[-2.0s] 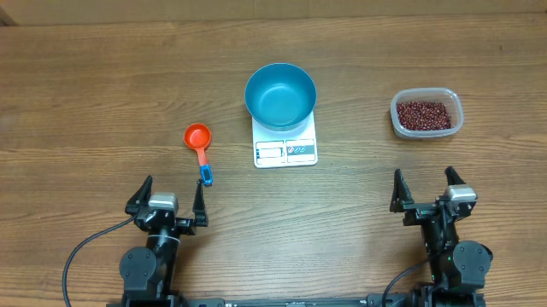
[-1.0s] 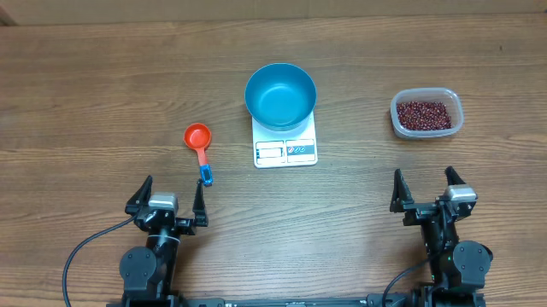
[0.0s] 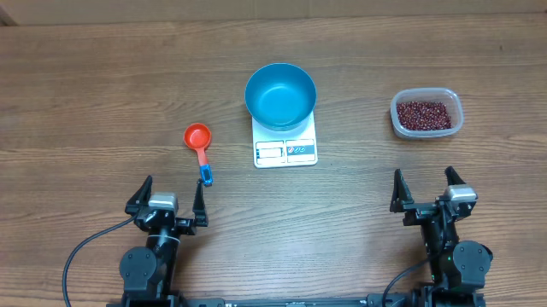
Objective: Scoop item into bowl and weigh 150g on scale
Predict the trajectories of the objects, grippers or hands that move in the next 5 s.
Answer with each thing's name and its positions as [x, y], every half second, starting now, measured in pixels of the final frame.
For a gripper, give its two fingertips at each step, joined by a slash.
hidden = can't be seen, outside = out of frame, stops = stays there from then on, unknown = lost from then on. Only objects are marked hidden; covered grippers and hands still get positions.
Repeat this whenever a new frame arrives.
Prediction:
robot's left gripper: [153, 178]/[199, 182] [151, 180]/[197, 182] [137, 180]/[186, 179] [137, 147]/[185, 146] [138, 112]/[184, 110] [144, 123]/[185, 118] [155, 133]/[194, 131] [159, 139]/[197, 136] stops

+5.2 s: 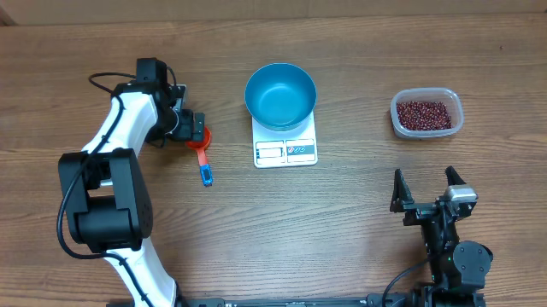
red measuring scoop with blue handle tip: [200, 150] [200, 150] [200, 150] [200, 150] [200, 150] [199, 151] [196, 155] [195, 155] [197, 134] [213, 123] [230, 112]
robot's left gripper: [165, 136]/[201, 135] [167, 134]/[204, 134] [168, 142]/[205, 142] [168, 142]/[205, 142] [171, 142]/[202, 141] [180, 141]/[191, 141] [186, 141]/[186, 141] [185, 147]/[185, 147] [176, 124]/[177, 124] [190, 119]/[190, 119] [211, 105]/[211, 105]
robot's right gripper: [399, 172]/[446, 168] [399, 172]/[446, 168] [399, 172]/[445, 168] [399, 172]/[446, 168] [399, 172]/[446, 168] [399, 172]/[446, 168] [399, 172]/[446, 168] [399, 172]/[446, 168] [399, 172]/[446, 168] [400, 171]/[447, 166] [410, 186]/[457, 185]

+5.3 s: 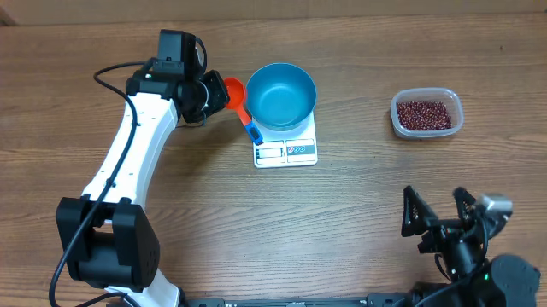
red measuring scoop with blue handle tip: [239, 106] [238, 103] [256, 107] [306, 121] [320, 126] [323, 127] [340, 122] [382, 109] [405, 105] stops
robot's left gripper: [223, 100]/[223, 100] [221, 102]/[221, 102] [236, 111]/[237, 111] [287, 129]/[287, 129] [302, 137]/[302, 137] [302, 149]/[310, 130] [297, 156]/[320, 117] [275, 129]/[305, 92] [265, 122]/[306, 102] [279, 110]/[281, 110] [272, 115]/[272, 115]
robot's right gripper: [409, 190]/[454, 188] [375, 154]/[408, 155] [350, 131]/[360, 144] [321, 131]/[335, 143] [328, 129]/[334, 134] [332, 131]/[332, 131] [336, 136]/[336, 136] [379, 113]/[379, 113] [408, 107]/[408, 107] stops

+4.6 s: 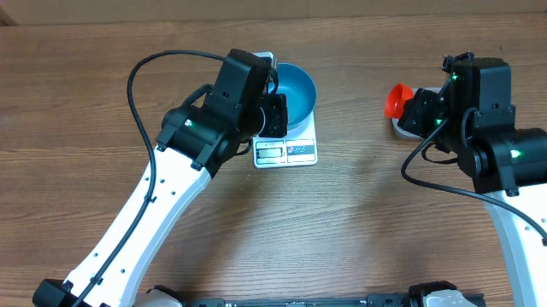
robot's left gripper: [279, 110]/[279, 110] [276, 124]/[276, 124] [294, 144]/[294, 144] [291, 149]/[292, 149] [293, 149]/[293, 149] [293, 145]/[293, 145] [290, 145]/[290, 145] [290, 147]/[290, 147] [291, 148]/[291, 148] stops

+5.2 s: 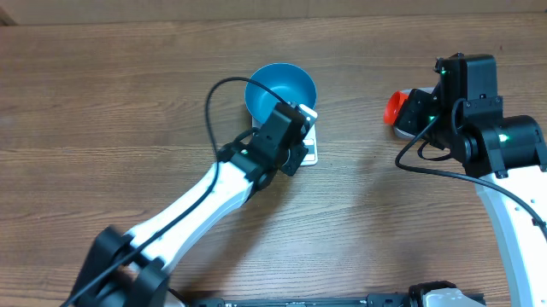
red measuring scoop with blue handle tip: [408, 111] [408, 111] [408, 111] [408, 114] [408, 115] [411, 117] [421, 116] [441, 101] [459, 103] [450, 104] [443, 111]
robot's left gripper: [290, 142]/[293, 144] [263, 120]/[305, 143] [244, 134]/[289, 155] [232, 136]/[278, 155] stops
robot's right gripper: [405, 111]/[405, 112] [405, 111]/[405, 112] [405, 112]/[405, 112] [406, 115]/[406, 115] [407, 115]/[407, 115] [407, 116]/[407, 116] [423, 127]/[423, 127] [442, 94]/[442, 94] [457, 106]/[457, 106] [450, 102]/[450, 102] [443, 111]/[443, 111]

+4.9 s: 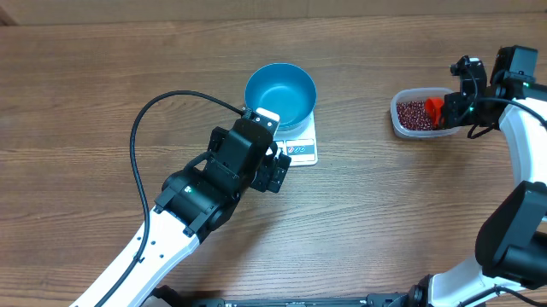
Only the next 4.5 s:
red measuring scoop with blue handle tip: [444, 111] [440, 113] [437, 114] [434, 116] [433, 116] [432, 116] [440, 115] [436, 117] [433, 118] [431, 119]
robot's right gripper: [444, 110]/[444, 110] [438, 115]/[438, 115] [434, 117]/[434, 117] [430, 116]/[430, 116] [430, 116]/[430, 116] [433, 117]/[433, 117] [445, 116]/[445, 116] [436, 121]/[436, 121] [432, 121]/[432, 121] [431, 122]/[431, 122]

